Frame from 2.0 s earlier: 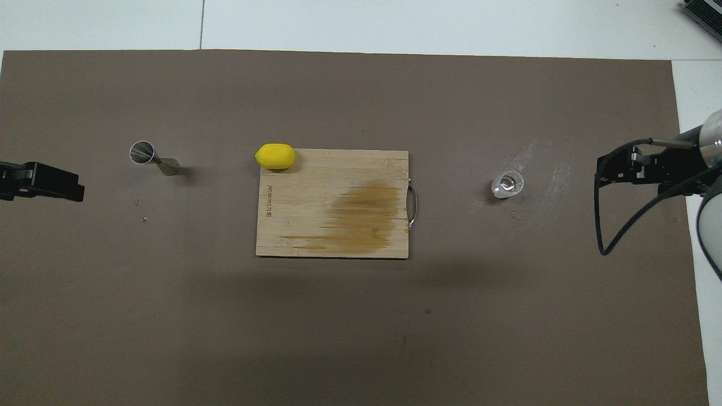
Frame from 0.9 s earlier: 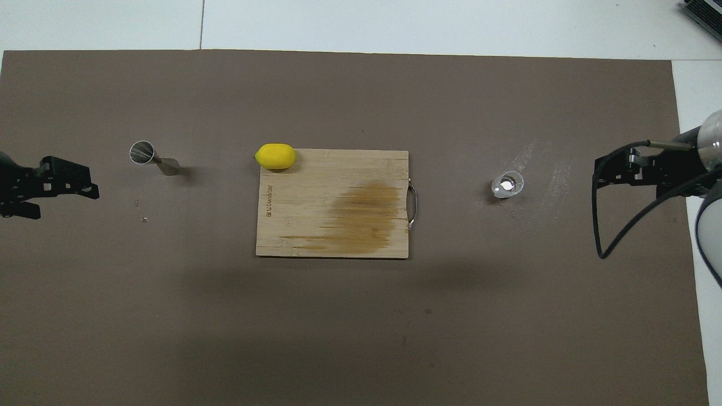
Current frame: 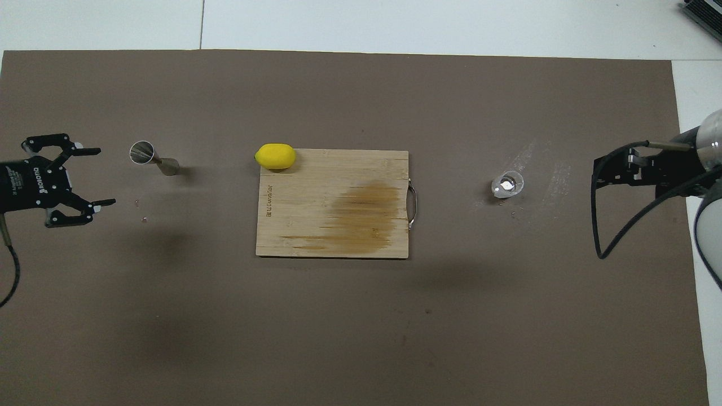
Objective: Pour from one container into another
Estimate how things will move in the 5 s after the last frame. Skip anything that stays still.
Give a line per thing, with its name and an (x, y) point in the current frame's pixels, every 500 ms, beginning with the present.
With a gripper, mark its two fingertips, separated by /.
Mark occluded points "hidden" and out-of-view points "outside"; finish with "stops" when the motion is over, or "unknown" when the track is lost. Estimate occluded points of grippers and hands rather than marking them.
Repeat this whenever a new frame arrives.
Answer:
robot's left gripper: (96, 152)/(113, 197) (93, 166)/(128, 193) (116, 166)/(151, 187) (114, 156)/(149, 177) (113, 149)/(148, 170) (122, 143)/(158, 162) (127, 143)/(158, 160) (129, 143)/(157, 159) (131, 143)/(156, 157) stops

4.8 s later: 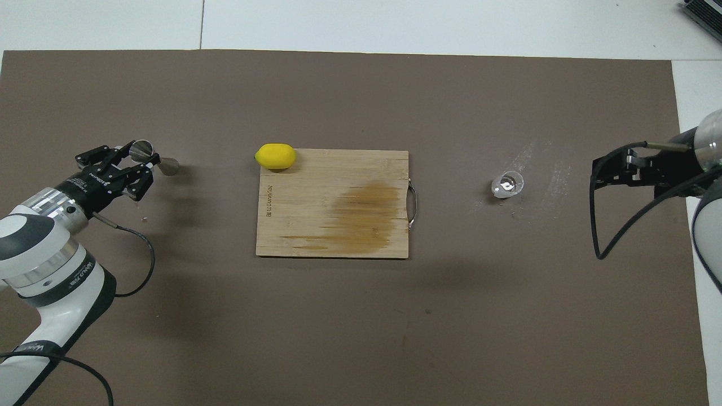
steel jigger: (153, 158) (151, 142) (207, 126) (274, 131) (338, 155) (371, 171) (381, 180) stops
robot's left gripper: (135, 143)/(154, 153) (132, 126)/(152, 138) (181, 100)/(200, 118) (277, 114)/(293, 135) (336, 140)/(351, 161) (369, 156)/(384, 175) (378, 163)/(392, 182) (380, 165)/(395, 184) (380, 166)/(395, 185) (366, 162)/(394, 193) (374, 161)/(406, 194)
robot's right gripper: (656, 192)/(595, 182) (656, 192)/(595, 182) (656, 192)/(595, 182) (656, 188)/(601, 178) (645, 197)/(597, 168) (601, 188)/(573, 145) (572, 176)/(557, 132) (557, 177)/(548, 136) (541, 188)/(533, 150) (526, 200)/(518, 163) (518, 206)/(510, 169)

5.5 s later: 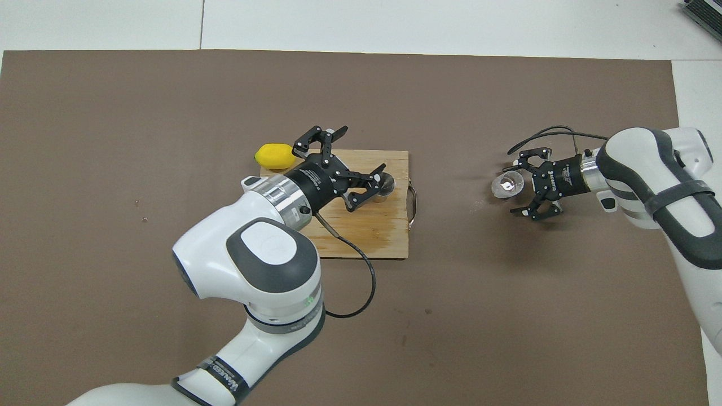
small clear glass: (508, 185) (508, 187) (506, 186) (494, 173) (462, 157) (431, 155) (411, 161) (404, 166) (401, 171) (397, 177) hidden
robot's left gripper: (345, 126)/(380, 161) (294, 81)/(322, 126) (271, 94)/(276, 145) (229, 85)/(218, 134) (190, 106)/(156, 136) (138, 150)/(88, 156) (106, 178)/(46, 183) (93, 185)/(33, 191) (96, 191)/(36, 195) (74, 207)/(10, 208) (79, 207)/(14, 207)
robot's right gripper: (512, 208)/(505, 171) (504, 209)/(497, 173) (501, 199)/(498, 179) (485, 185)/(483, 163) (454, 172)/(453, 149) (432, 167)/(431, 143) (416, 176)/(412, 153) (412, 178)/(406, 155) (414, 175)/(407, 153) (411, 178)/(402, 157) (414, 178)/(403, 158)

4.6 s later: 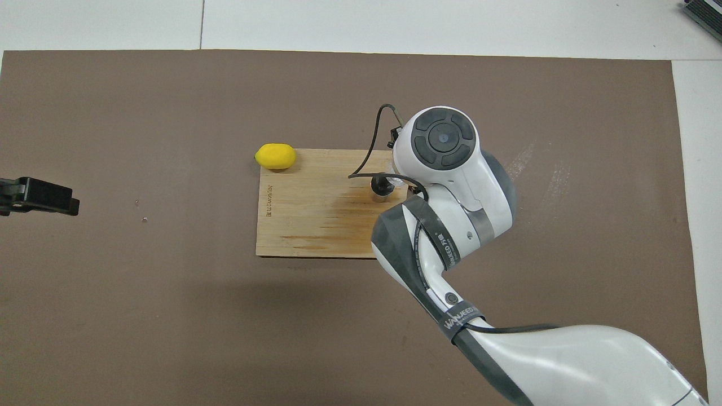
small clear glass: (397, 178) hidden hidden (400, 177) (407, 171) (420, 164) (476, 160) (515, 180) (522, 192) (526, 197) (528, 197)
robot's right gripper: (412, 178)/(403, 157) (414, 179)/(404, 158) (415, 181)/(405, 160) (411, 181)/(401, 160) (411, 181)/(403, 159) (425, 175)/(417, 153) (471, 172)/(466, 150) (510, 192)/(507, 171) (515, 202)/(512, 182) (518, 207)/(516, 187) (529, 212)/(526, 174)

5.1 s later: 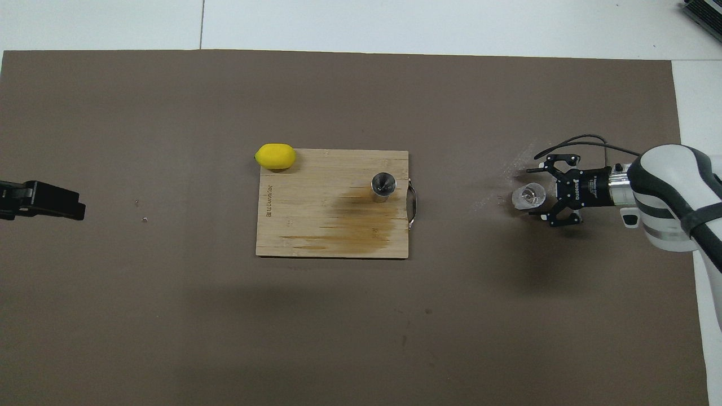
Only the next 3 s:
robot's right gripper: (531, 210)/(529, 171) (565, 217)/(552, 178) (557, 233)/(520, 211) (560, 213)/(515, 201) (642, 189)/(586, 172) (699, 178)/(637, 160) (685, 187)/(622, 174)

